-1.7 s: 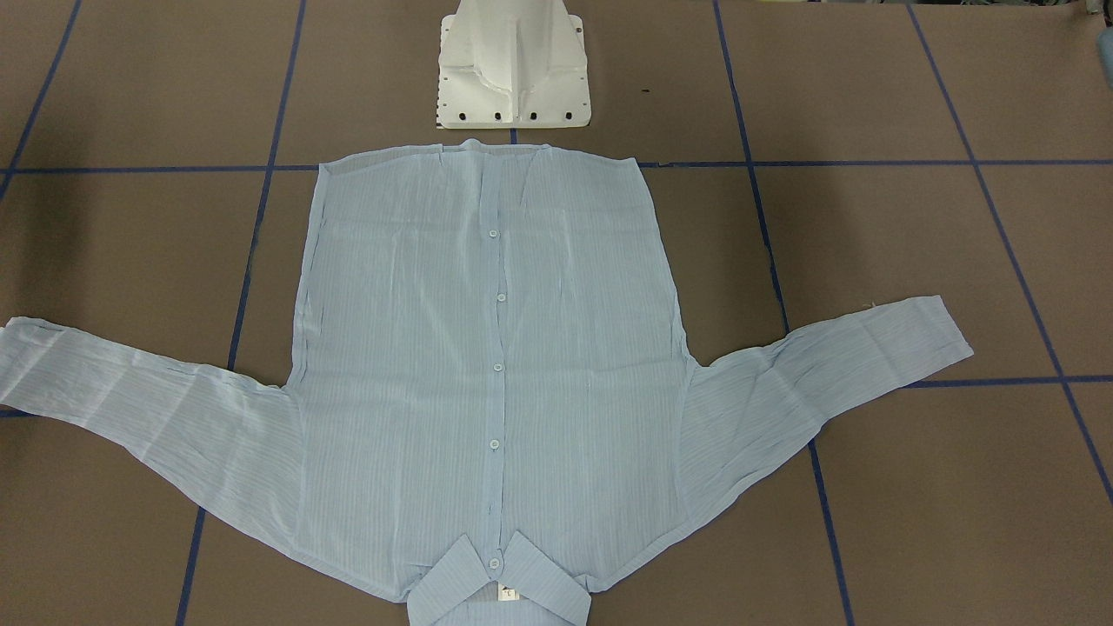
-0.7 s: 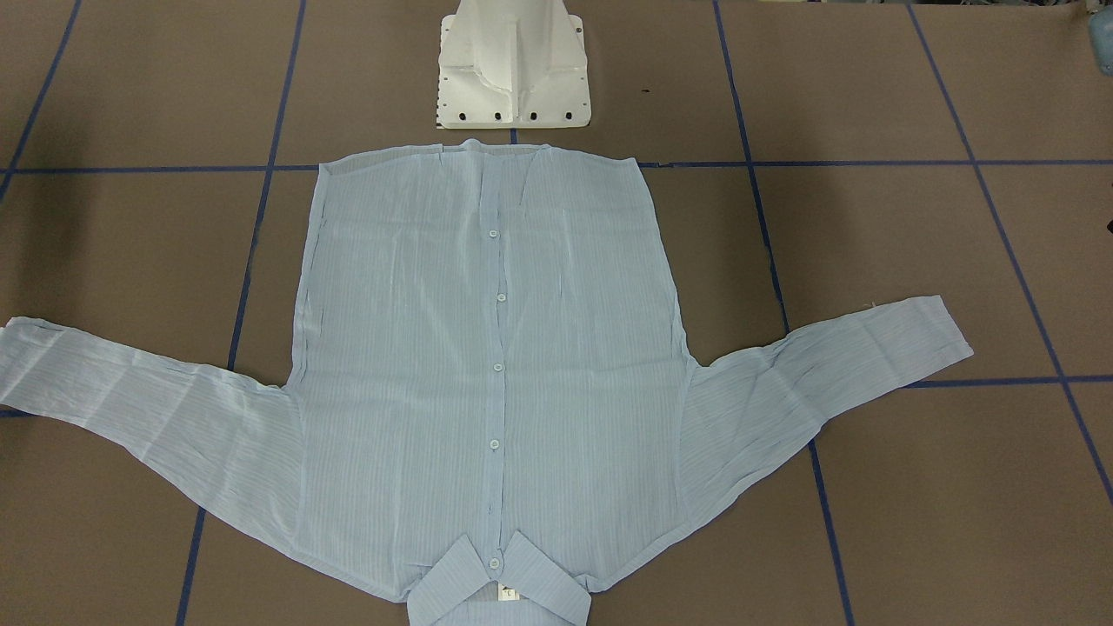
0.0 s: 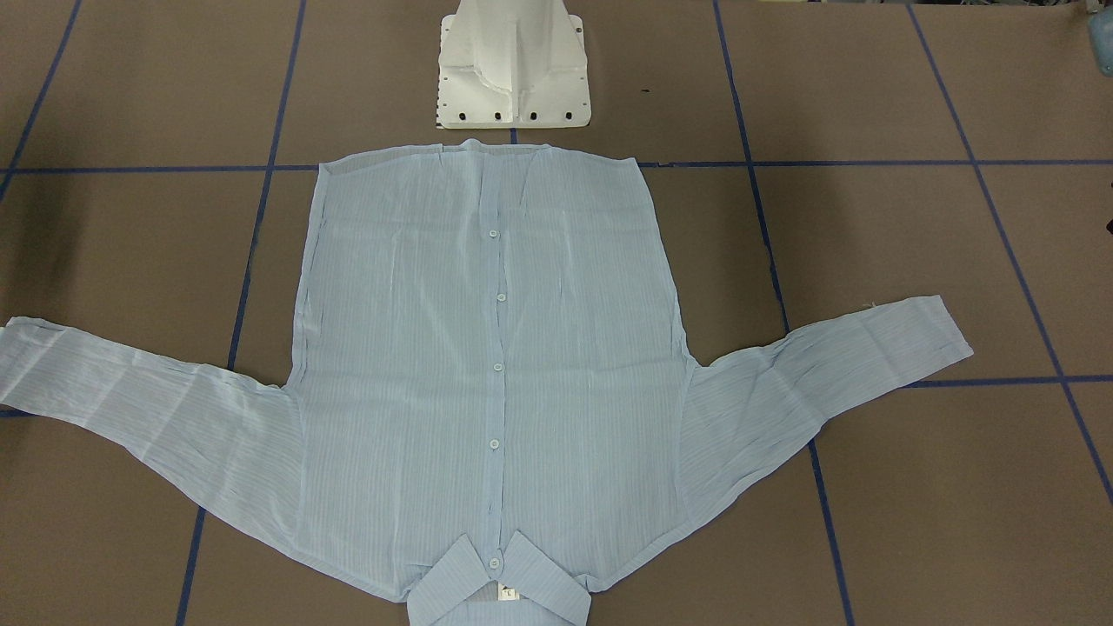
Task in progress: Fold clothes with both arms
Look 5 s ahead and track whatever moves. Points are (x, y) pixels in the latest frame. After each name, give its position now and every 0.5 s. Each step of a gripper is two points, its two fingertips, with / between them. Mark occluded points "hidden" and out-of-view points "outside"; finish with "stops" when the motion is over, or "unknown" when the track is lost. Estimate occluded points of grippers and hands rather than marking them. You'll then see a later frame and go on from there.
light blue button-up shirt: (483, 383) (483, 383) (483, 383) (483, 383) (483, 383) (483, 384) (487, 384) (500, 384) (516, 384) (531, 384) (532, 384)
robot's right gripper: outside outside outside outside outside outside outside (162, 372)/(162, 372) (415, 405)/(415, 405) (553, 412)/(553, 412) (580, 413)/(577, 413)

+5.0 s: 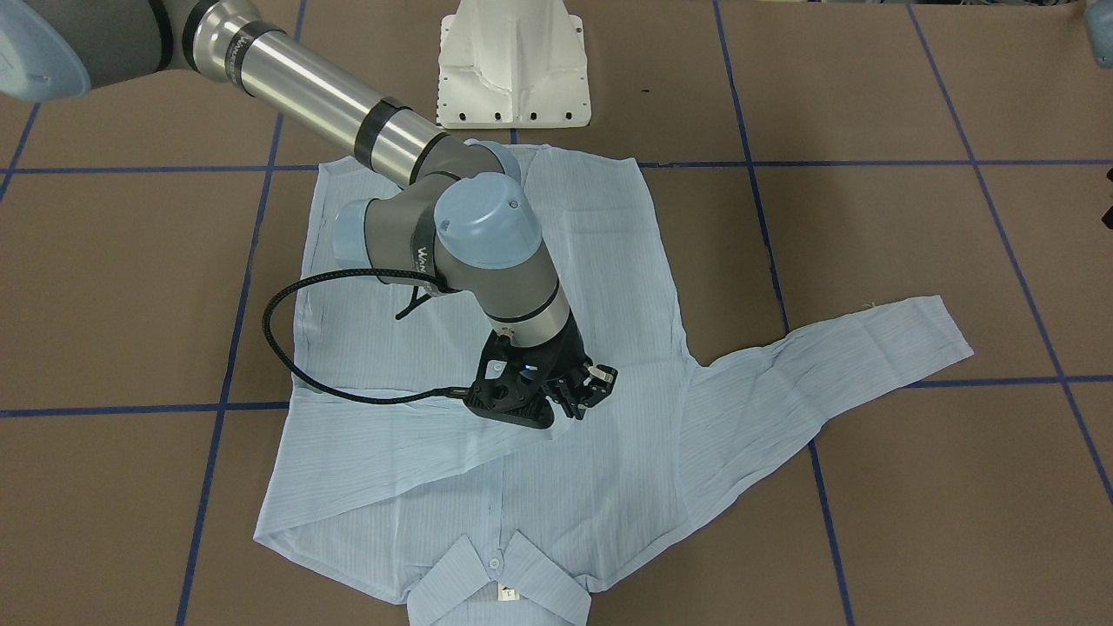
light blue button-up shirt: (532, 384) (532, 384) (532, 384) (532, 384) (532, 384) (532, 384) (530, 384) (529, 384) (517, 383) (503, 381) (492, 379)
robot's left gripper: outside/(1110, 227) outside/(1069, 234) (1054, 277)/(996, 264) (967, 285)/(922, 279) (952, 302)/(908, 299) (950, 305)/(911, 303) (932, 306)/(922, 306) (910, 302)/(910, 302) (787, 313)/(787, 313) (582, 325)/(581, 325) (451, 345)/(451, 345)
robot's right gripper: (581, 413)/(578, 413) (640, 400)/(589, 389) (614, 378)/(551, 365) (565, 372)/(507, 360) (558, 372)/(500, 360) (559, 371)/(501, 359) (561, 370)/(503, 358) (553, 369)/(496, 357) (453, 359)/(399, 349) (335, 372)/(281, 363) (291, 375)/(238, 363)

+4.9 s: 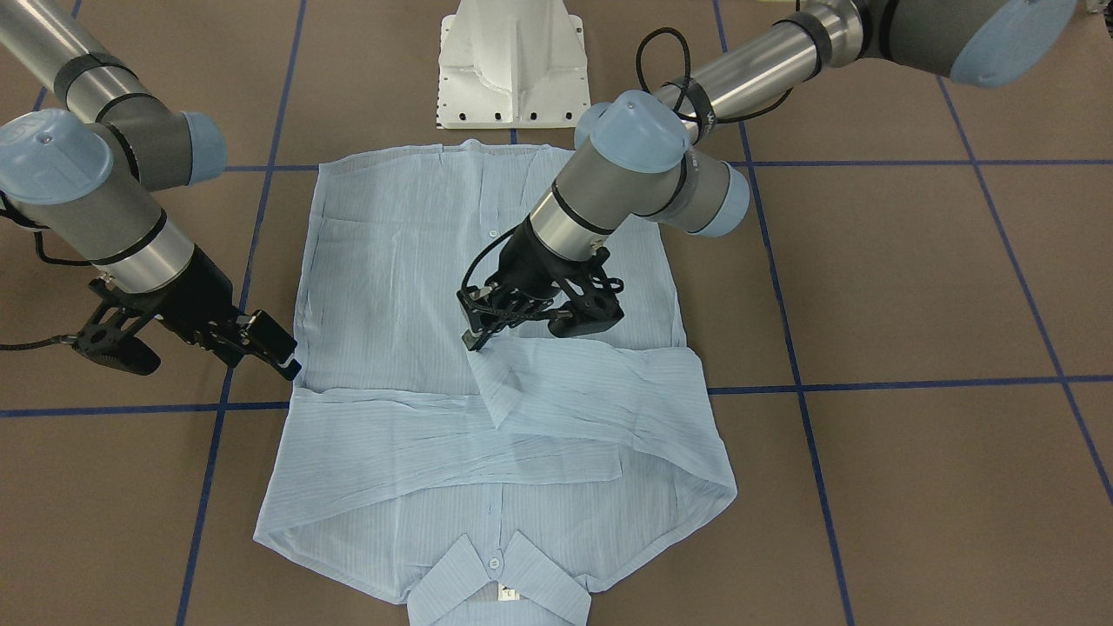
robot's left gripper: (470, 346)/(470, 346) (405, 347)/(404, 347) (399, 339)/(378, 341) (445, 293)/(385, 292) (505, 265)/(452, 260) (510, 262)/(456, 256) (513, 261)/(461, 254) (524, 254)/(473, 247) stops
robot's right gripper: (295, 375)/(242, 363) (285, 375)/(232, 363) (268, 363)/(216, 351) (306, 316)/(257, 306) (342, 233)/(301, 219) (347, 182)/(311, 163) (345, 176)/(309, 156) (343, 177)/(310, 159) (342, 178)/(311, 161) (337, 181)/(316, 169) (327, 182)/(327, 182)

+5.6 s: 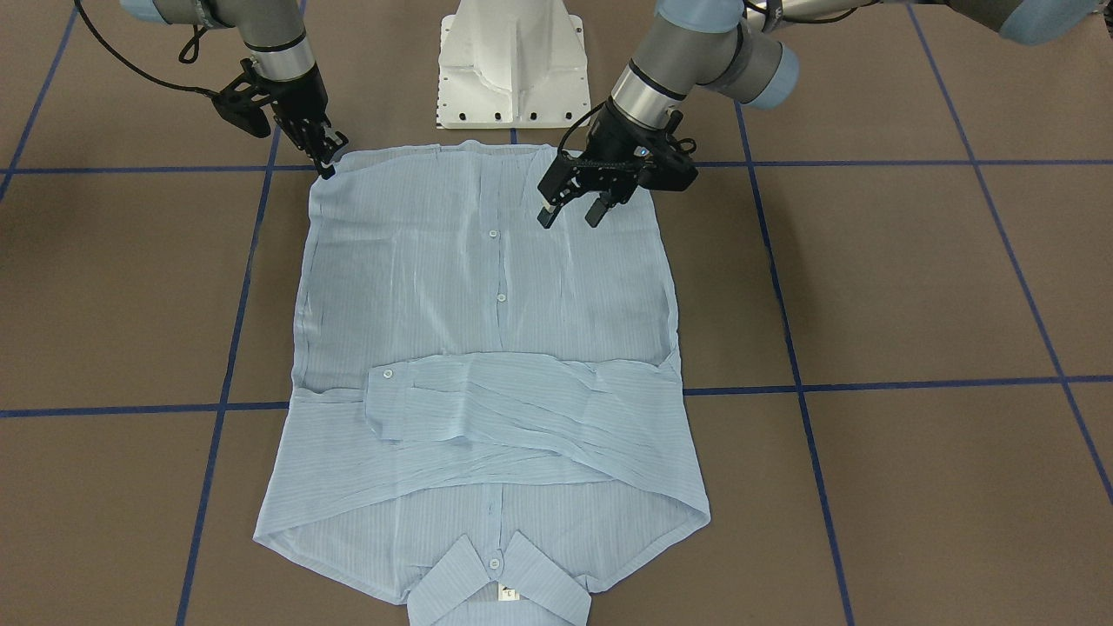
light blue button-up shirt: (487, 379) (487, 379) (487, 379) (487, 379) (487, 378) (487, 377) (487, 374) (486, 370) (485, 365) (486, 400) (487, 429)
robot's left gripper: (586, 227)/(542, 227) (634, 186)/(592, 195) (661, 169)/(624, 178) (648, 158)/(618, 166) (634, 164)/(628, 165) (628, 158)/(627, 158) (631, 124)/(630, 124) (624, 85)/(624, 85) (654, 188)/(654, 188) (686, 297)/(686, 297) (701, 413)/(700, 413)
robot's right gripper: (329, 178)/(329, 178) (329, 177)/(329, 177) (329, 177)/(329, 177) (328, 177)/(328, 177) (327, 177)/(327, 177) (327, 177)/(327, 177) (326, 143)/(326, 143) (309, 124)/(309, 124) (306, 212)/(306, 211) (288, 335)/(288, 335) (267, 427)/(267, 427)

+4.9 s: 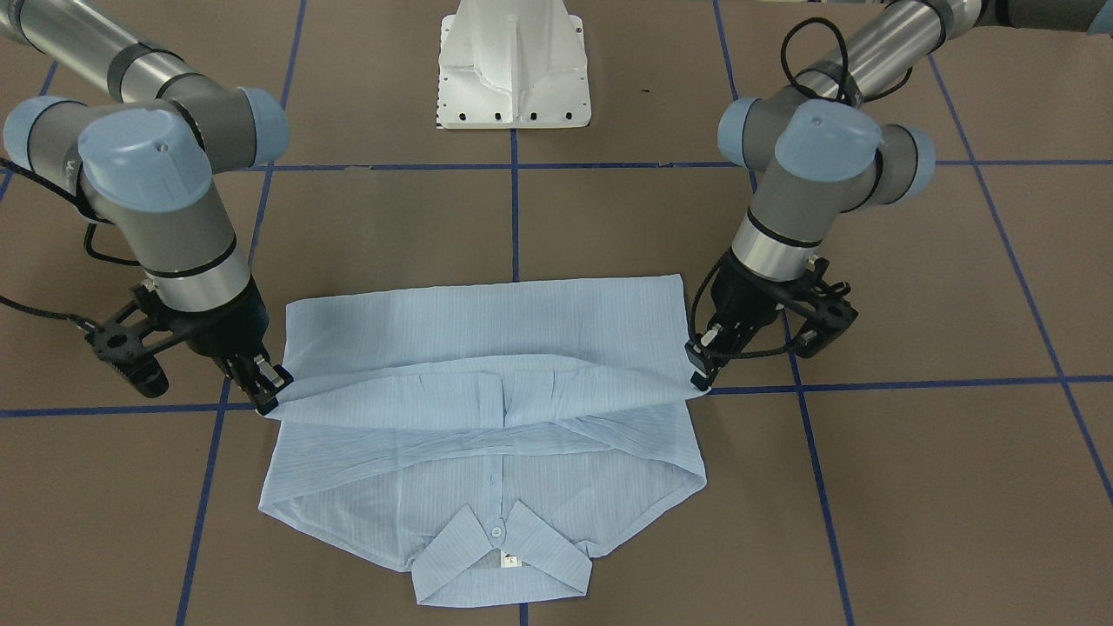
light blue button-up shirt: (487, 428) (487, 435) (487, 438) (487, 439) (487, 440) (487, 440) (487, 440) (487, 440) (487, 440) (466, 390) (445, 339)
robot's left gripper: (700, 387)/(699, 387) (702, 468)/(701, 469) (699, 491)/(698, 492) (708, 495)/(708, 496) (730, 497)/(725, 502) (733, 492)/(726, 498) (734, 488)/(727, 494) (735, 485)/(729, 490) (738, 484)/(732, 489) (736, 480)/(729, 486) (703, 437)/(696, 441)
robot's right gripper: (269, 408)/(269, 408) (252, 471)/(252, 471) (247, 489)/(247, 489) (263, 501)/(255, 494) (285, 499)/(253, 471) (291, 390)/(261, 361) (290, 348)/(262, 322) (304, 342)/(279, 316) (311, 335)/(305, 328) (308, 294)/(307, 294) (336, 135)/(336, 135)

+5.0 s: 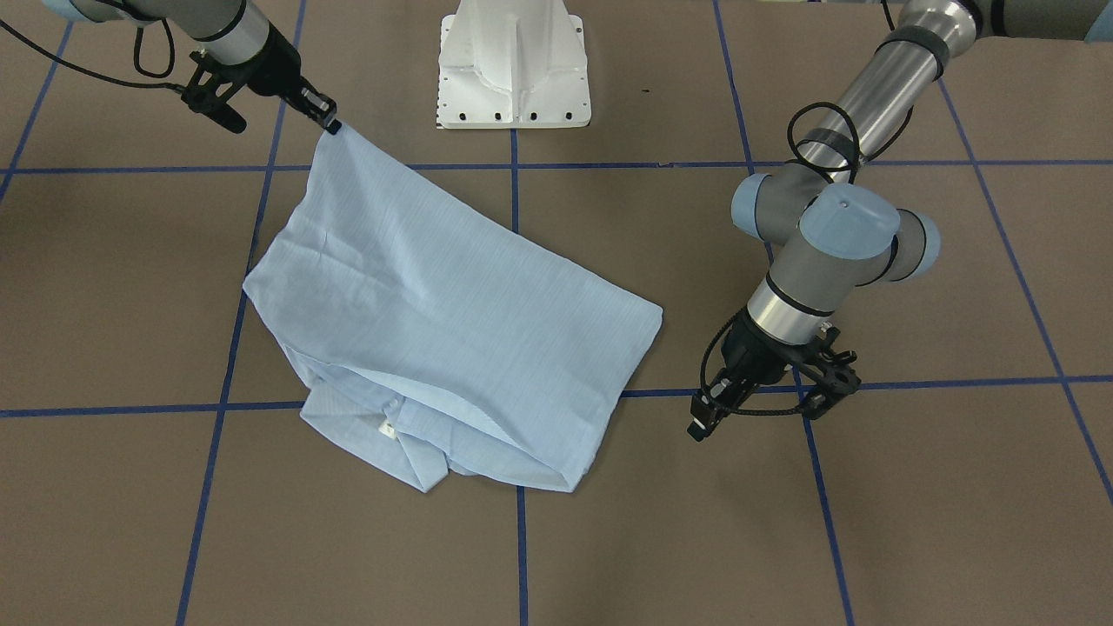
light blue button-up shirt: (443, 336) (435, 303) (427, 271) (423, 252) (426, 255) (433, 259) (463, 294) (508, 350) (517, 360) stops
robot's left gripper: (700, 432)/(694, 436) (667, 375)/(661, 379) (624, 284)/(615, 289) (615, 258)/(598, 268) (615, 258)/(599, 269) (612, 276)/(611, 277) (636, 366)/(636, 366) (663, 498)/(662, 499) (680, 483)/(657, 495) (720, 423)/(700, 432) (728, 414)/(708, 423)
robot's right gripper: (337, 126)/(337, 126) (355, 29)/(341, 22) (349, 78)/(305, 52) (335, 180)/(298, 147) (331, 191)/(296, 158) (333, 193)/(297, 160) (338, 192)/(302, 159) (353, 201)/(317, 170) (421, 219)/(384, 194) (453, 201)/(428, 173) (454, 198)/(437, 169)

